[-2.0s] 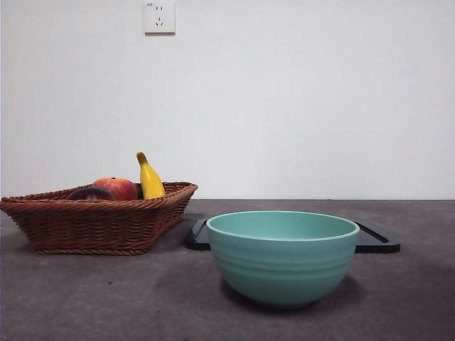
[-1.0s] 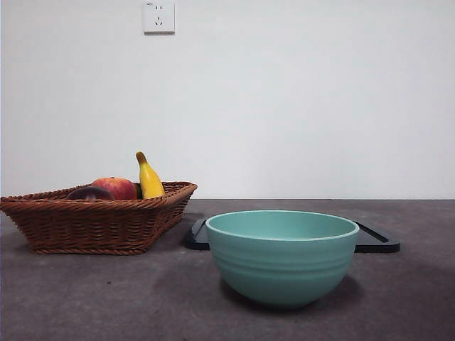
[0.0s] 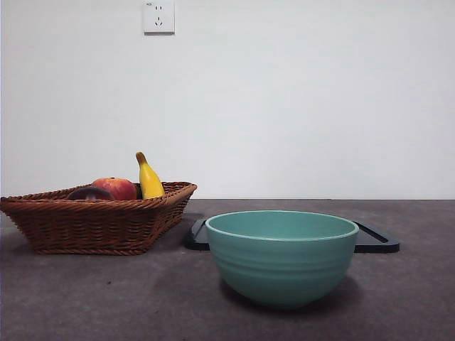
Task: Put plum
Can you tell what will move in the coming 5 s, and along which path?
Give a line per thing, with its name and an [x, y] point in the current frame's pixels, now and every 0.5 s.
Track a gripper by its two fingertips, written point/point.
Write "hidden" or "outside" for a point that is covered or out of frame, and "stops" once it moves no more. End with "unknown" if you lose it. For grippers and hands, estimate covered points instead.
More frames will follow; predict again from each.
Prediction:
dark purple plum: [91, 207] [91, 207] [91, 207] [91, 207] [91, 207] [91, 207] [91, 207] [99, 185] [120, 126] [200, 54] [265, 173]
left black gripper: outside outside outside outside [23, 75]/[76, 38] [63, 149]/[116, 134] [71, 204]/[120, 198] [82, 194]/[126, 190] [101, 130]/[146, 125] [178, 72]/[230, 43] [243, 181]/[302, 171]

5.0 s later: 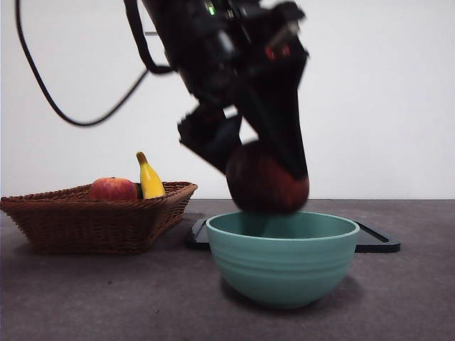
dark purple plum: [267, 178] [279, 237] [284, 249] [284, 250] [284, 250] [284, 250] [284, 250] [284, 250] [284, 250] [291, 247] [294, 246]
teal ribbed bowl: [282, 258] [282, 258] [281, 258] [282, 258] [282, 258] [282, 258] [282, 258] [282, 258] [282, 258] [288, 256] [291, 255]
left black gripper: [245, 185]/[305, 177] [258, 240]/[316, 245] [260, 234]/[316, 234] [241, 115]/[286, 94] [111, 23]/[145, 0] [52, 65]/[60, 0] [41, 69]/[43, 0] [41, 69]/[43, 0] [41, 69]/[43, 0] [43, 68]/[44, 0] [47, 67]/[47, 0]
right black gripper: outside outside outside outside outside outside outside [341, 94]/[378, 129] [320, 209]/[357, 223] [327, 241]/[343, 246] [325, 240]/[336, 242]

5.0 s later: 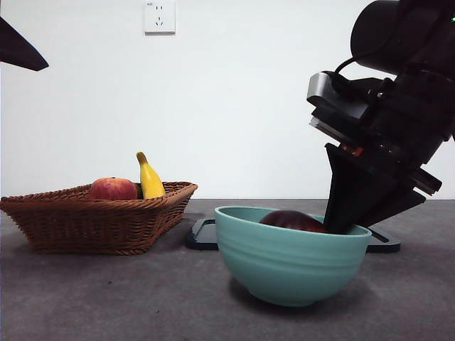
dark purple plum: [294, 246] [278, 163] [276, 182] [277, 208] stops
teal ribbed bowl: [291, 255] [276, 169] [275, 188] [276, 214] stops
left black gripper: [47, 67]/[47, 0] [48, 67]/[48, 0] [48, 67]/[48, 0] [48, 67]/[48, 0] [48, 67]/[48, 0] [48, 67]/[48, 0] [48, 67]/[48, 0] [56, 63]/[58, 0] [141, 33]/[161, 0] [226, 79]/[262, 48] [252, 160]/[292, 145]
right black gripper: [325, 239]/[336, 242] [308, 158]/[317, 160] [303, 178]/[315, 181] [301, 205]/[320, 210] [328, 53]/[350, 63] [382, 5]/[407, 23] [421, 28]/[441, 57] [419, 25]/[439, 54] stops

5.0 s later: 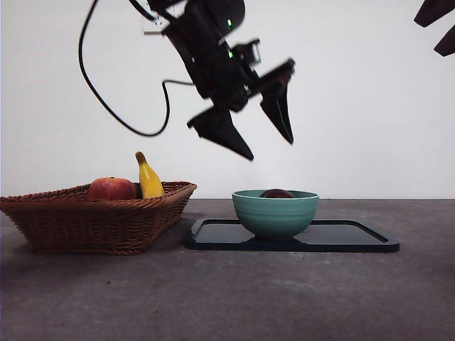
dark purple plum: [277, 208] [277, 208] [277, 208] [276, 208] [277, 173] [234, 83] [160, 57] [116, 115] [94, 184] [84, 200] [82, 207]
left black gripper: [252, 158]/[292, 143] [260, 200]/[299, 190] [261, 203]/[299, 196] [263, 207]/[299, 204] [263, 173]/[299, 169] [219, 85]/[254, 73] [144, 59]/[179, 46] [97, 114]/[137, 108] [78, 183]/[118, 178] [71, 198]/[109, 196] [70, 201]/[110, 201]

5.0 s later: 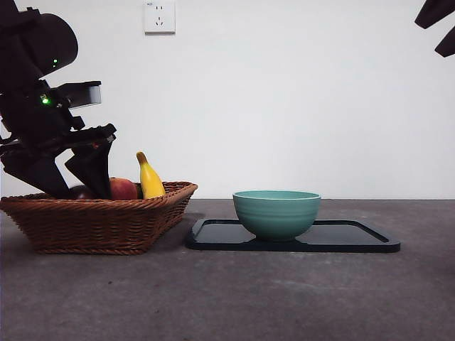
teal ribbed bowl: [277, 215] [277, 215] [277, 215] [277, 215] [277, 215] [277, 215] [277, 215] [277, 215] [277, 206] [285, 133] [293, 119]
left black gripper: [70, 202]/[109, 201] [70, 190]/[111, 188] [72, 93]/[110, 81] [43, 60]/[57, 21] [33, 48]/[39, 0] stops
right black gripper: [418, 25]/[438, 53] [418, 25]/[438, 53] [416, 23]/[436, 52] [415, 23]/[435, 51] [416, 26]/[437, 53] [367, 61]/[399, 86] [310, 139]/[342, 152] [301, 194]/[327, 203] [306, 196]/[317, 200] [319, 125]/[325, 129] [329, 108]/[336, 112]

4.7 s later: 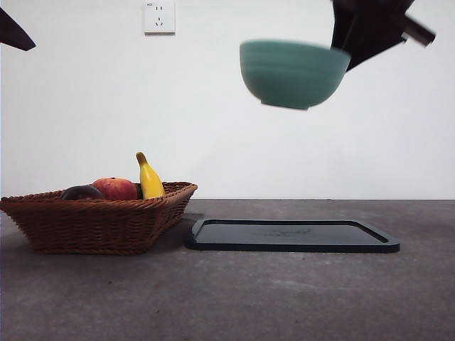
teal ribbed bowl: [294, 73] [292, 160] [288, 232] [289, 258] stops
left black gripper: [33, 48]/[39, 0] [33, 48]/[39, 0] [33, 48]/[39, 0] [33, 48]/[39, 0] [33, 48]/[39, 0] [33, 48]/[39, 0] [32, 48]/[39, 0] [35, 32]/[41, 7] [37, 22]/[42, 12] [37, 21]/[41, 14] outside
right black gripper: [330, 69]/[337, 74] [327, 143]/[336, 146] [324, 208]/[334, 209] [317, 233]/[340, 233] [321, 160]/[353, 167] [348, 32]/[381, 56] [392, 0]/[419, 6] outside outside outside outside

